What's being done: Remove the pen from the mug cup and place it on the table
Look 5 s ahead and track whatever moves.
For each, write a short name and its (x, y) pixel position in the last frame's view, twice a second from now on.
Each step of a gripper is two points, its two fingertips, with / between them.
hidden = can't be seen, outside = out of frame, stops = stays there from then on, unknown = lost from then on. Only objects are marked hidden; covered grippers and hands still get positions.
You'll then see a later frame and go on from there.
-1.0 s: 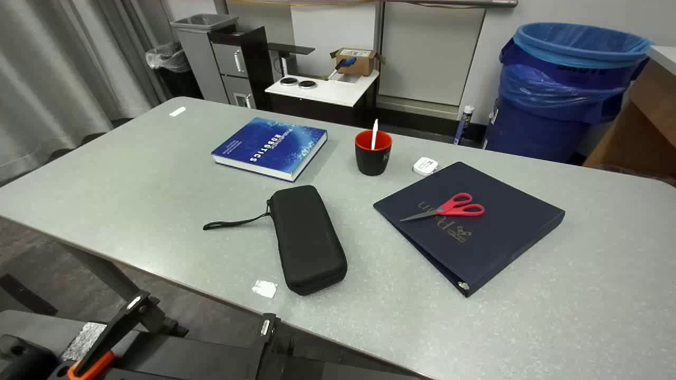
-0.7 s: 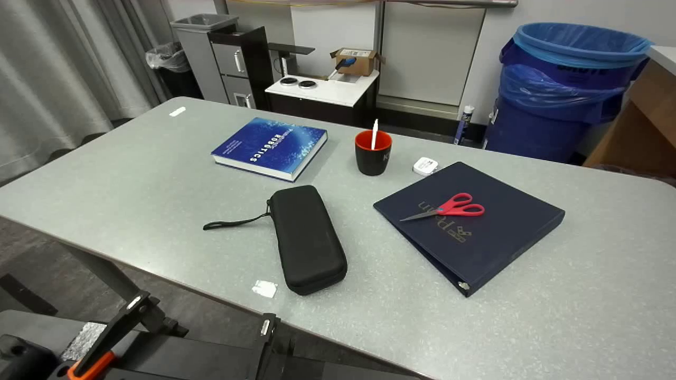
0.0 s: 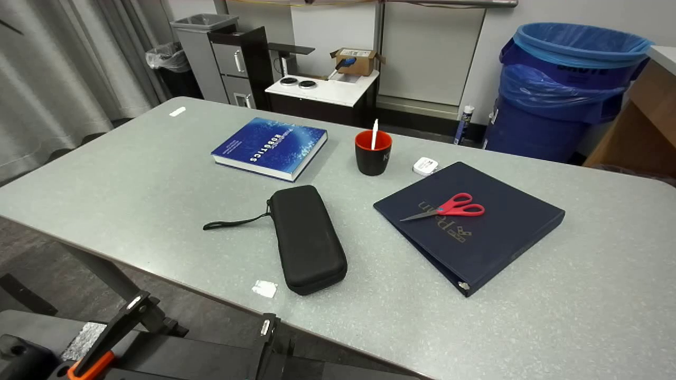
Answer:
white pen: (373, 145) (373, 145) (373, 145) (373, 145) (373, 145) (373, 145) (373, 145) (373, 145) (376, 141) (377, 123) (356, 116)
gripper: outside/(317, 1) (385, 14)/(323, 16) (385, 63)/(337, 61) (384, 100)/(348, 96) (387, 101)/(352, 98) (388, 114)/(355, 111) (390, 122)/(359, 118) (386, 125)/(367, 123) (379, 125)/(378, 125) (391, 103)/(391, 103) (362, 87)/(362, 87)

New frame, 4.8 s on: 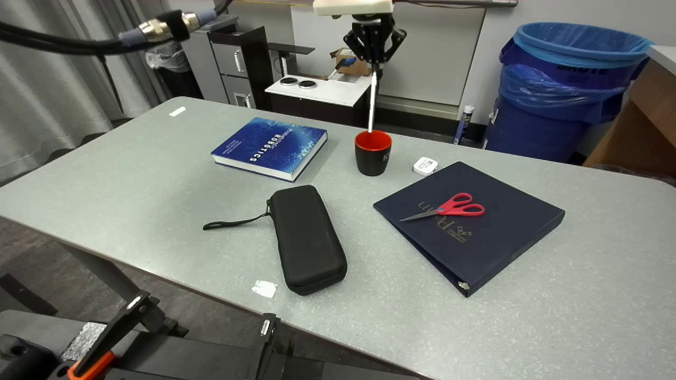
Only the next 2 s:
white pen: (372, 100) (334, 139) (332, 163) (345, 168) (356, 173)
gripper: (380, 79)/(379, 79) (340, 119)/(340, 119) (338, 144)/(337, 144) (351, 136)/(332, 138) (357, 125)/(326, 129)

